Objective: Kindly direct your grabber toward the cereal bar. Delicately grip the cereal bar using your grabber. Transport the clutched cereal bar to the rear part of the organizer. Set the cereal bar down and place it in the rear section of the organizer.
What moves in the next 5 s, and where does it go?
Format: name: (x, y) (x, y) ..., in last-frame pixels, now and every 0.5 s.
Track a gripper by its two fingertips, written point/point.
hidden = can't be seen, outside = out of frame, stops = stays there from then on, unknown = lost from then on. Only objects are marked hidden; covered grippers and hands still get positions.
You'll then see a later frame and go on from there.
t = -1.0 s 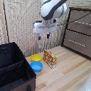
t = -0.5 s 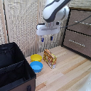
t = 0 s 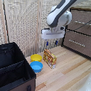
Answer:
yellow granola bar box: (50, 59) (50, 59) (50, 59) (50, 59) (51, 56) (51, 49) (51, 42) (49, 31) (46, 23) (43, 19) (35, 22)
gripper: (56, 44)/(48, 44) (54, 49)/(47, 49) (55, 55)/(48, 55) (55, 56)/(48, 57) (51, 55)/(49, 55) (52, 48)/(50, 48) (51, 38)/(49, 38) (49, 29)/(47, 29) (49, 18)/(47, 18) (45, 16)/(43, 15) (37, 19)/(35, 18)

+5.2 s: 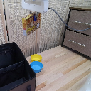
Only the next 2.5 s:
yellow granola bar box: (32, 23) (25, 26) (19, 27) (14, 31) (11, 39) (7, 46)
gripper: (34, 20)/(32, 19) (27, 24)/(25, 23) (22, 21)/(20, 20) (15, 28)/(14, 27) (8, 34)/(7, 33) (5, 43)/(5, 42)

